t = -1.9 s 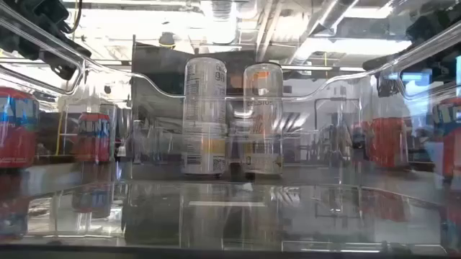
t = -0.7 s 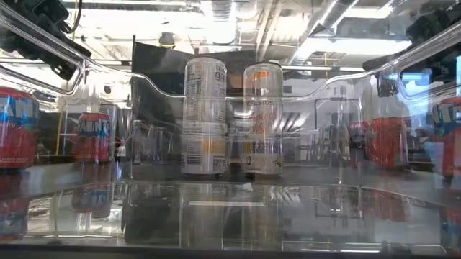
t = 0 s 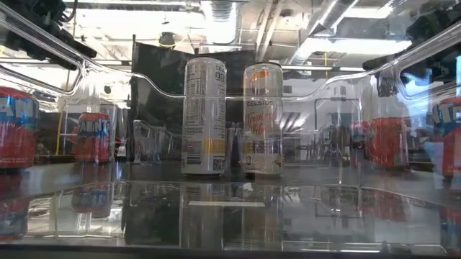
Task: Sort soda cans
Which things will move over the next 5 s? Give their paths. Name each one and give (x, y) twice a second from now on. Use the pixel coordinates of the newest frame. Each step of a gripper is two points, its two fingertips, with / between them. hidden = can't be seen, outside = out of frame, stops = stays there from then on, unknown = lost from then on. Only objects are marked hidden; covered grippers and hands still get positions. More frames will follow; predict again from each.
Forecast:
red soda can: (388, 142) (388, 142) (388, 142) (388, 142) (388, 142) (388, 142) (388, 142) (388, 142) (388, 142) (389, 138) (373, 104)
robot's left gripper: (95, 54)/(95, 54) (96, 50)/(96, 50) (113, 29)/(113, 29) (129, 30)/(130, 24) (143, 12)/outside (142, 27)/(152, 11) (143, 42)/(157, 24) (146, 46)/(160, 31) (145, 45)/(160, 33) (144, 48)/(160, 36) (144, 50)/(160, 36)
robot's right gripper: (368, 67)/(368, 67) (366, 70)/(366, 70) outside (364, 18)/(364, 18) (340, 6)/(341, 7) (372, 53)/(386, 57) (375, 103)/(406, 102) (374, 120)/(406, 120) (374, 129)/(400, 130) (378, 126)/(398, 126) (368, 87)/(386, 91)

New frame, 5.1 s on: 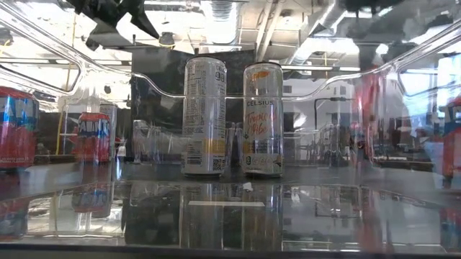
red soda can: (370, 96) (313, 83) (303, 107) (304, 127) (308, 142) stops
robot's left gripper: (143, 51)/(160, 36) (145, 52)/(161, 36) (143, 57)/(159, 40) (142, 63)/(159, 48) (141, 66)/(158, 53) (134, 72)/(152, 60) (76, 103)/(104, 99) (83, 115)/(115, 111) (91, 99)/(122, 94) (78, 110)/(108, 115) (83, 124)/(111, 129)
robot's right gripper: (360, 77)/(378, 82) (307, 65)/(322, 73) (295, 91)/(309, 95) (295, 114)/(308, 116) (298, 130)/(313, 130) (296, 126)/(315, 126) (293, 83)/(313, 90) (293, 80)/(312, 87) (292, 80)/(311, 87) stops

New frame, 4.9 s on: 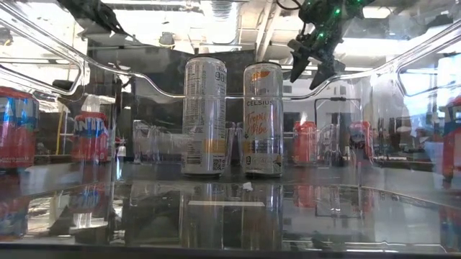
red Fanta can: (90, 137) (111, 131) (133, 125) (160, 121) (204, 126) (220, 137) stops
robot's left gripper: (81, 123)/(110, 130) (86, 125)/(108, 129) (95, 123)/(116, 125) (155, 108)/(172, 100) (207, 117)/(219, 117) (220, 119)/(231, 119) (211, 99)/(221, 93) (201, 102)/(205, 96) (210, 105)/(214, 96) (215, 103)/(220, 94) (213, 104)/(221, 94)
robot's right gripper: (290, 82)/(309, 89) (290, 82)/(308, 89) (289, 81)/(306, 88) (282, 74)/(295, 83) (297, 82)/(306, 89) (294, 92)/(305, 105) (258, 72)/(263, 88) (229, 91)/(234, 104) (221, 107)/(226, 117) (220, 114)/(224, 122) (217, 115)/(223, 122)

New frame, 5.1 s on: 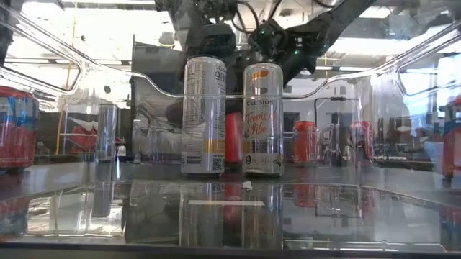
red Fanta can: (230, 135) (263, 115) (304, 109) (316, 137) (314, 140) stops
robot's left gripper: (212, 101)/(222, 90) (214, 59)/(224, 51) (213, 79)/(226, 72) (214, 79)/(227, 72) (216, 78)/(229, 71) (208, 74)/(221, 67) (192, 47)/(205, 41) (211, 51)/(222, 41) (228, 54)/(237, 39) (228, 55)/(236, 38) (226, 58)/(233, 42)
robot's right gripper: (222, 111)/(227, 120) (258, 73)/(265, 84) (296, 88)/(307, 98) (308, 117)/(322, 122) (301, 124)/(314, 128) (302, 124)/(319, 128) (317, 85)/(337, 96) (380, 80)/(406, 95) (417, 68)/(441, 85) (444, 80)/outside (447, 92)/outside

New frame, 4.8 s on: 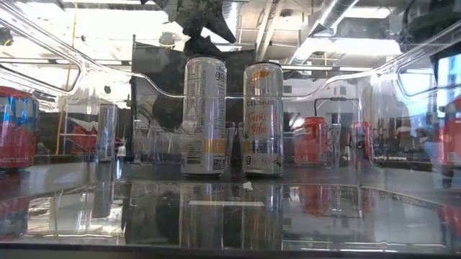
red Fanta can: (454, 138) (454, 138) (454, 138) (454, 138) (454, 138) (450, 138) (405, 136) (350, 135) (295, 134) (284, 141) (284, 142)
robot's left gripper: (226, 57)/(234, 41) (225, 59)/(233, 43) (225, 59)/(232, 45) (225, 59)/(232, 45) (218, 65)/(225, 51) (215, 68)/(224, 57) (211, 71)/(221, 62) (205, 76)/(215, 66) (188, 75)/(200, 66) (149, 62)/(161, 53) (125, 59)/(137, 48)
robot's right gripper: (450, 94)/outside (439, 72)/outside (444, 75)/outside (442, 84)/outside (445, 107)/outside (444, 108)/outside (359, 82)/(377, 90) (282, 69)/(293, 72) (276, 114)/(284, 113) (275, 127)/(283, 125) (271, 119)/(285, 117)

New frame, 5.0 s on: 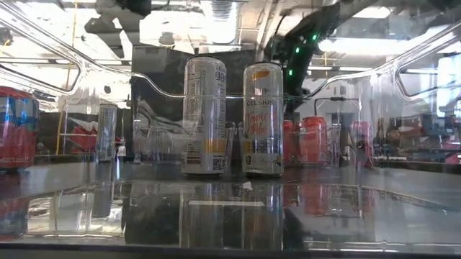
red Fanta can: (14, 129) (14, 129) (14, 129) (12, 128) (22, 127) (99, 123) (166, 127) (196, 133) (198, 137) stops
robot's left gripper: (125, 59)/(137, 48) (49, 70)/(69, 66) outside/(29, 88) outside/(15, 107) (21, 117)/(42, 115) (89, 117)/(112, 112) (169, 121)/(184, 116) (190, 126)/(202, 122) (196, 126)/(207, 121) (194, 125)/(207, 119) (191, 76)/(205, 70)
robot's right gripper: (271, 119)/(285, 117) (265, 63)/(279, 68) (259, 59)/(271, 66) (259, 57)/(272, 65) (263, 58)/(276, 67) (270, 52)/(282, 63) (292, 68)/(300, 76) (304, 86)/(311, 91) (292, 85)/(301, 91) (295, 85)/(303, 91) (258, 60)/(265, 77)

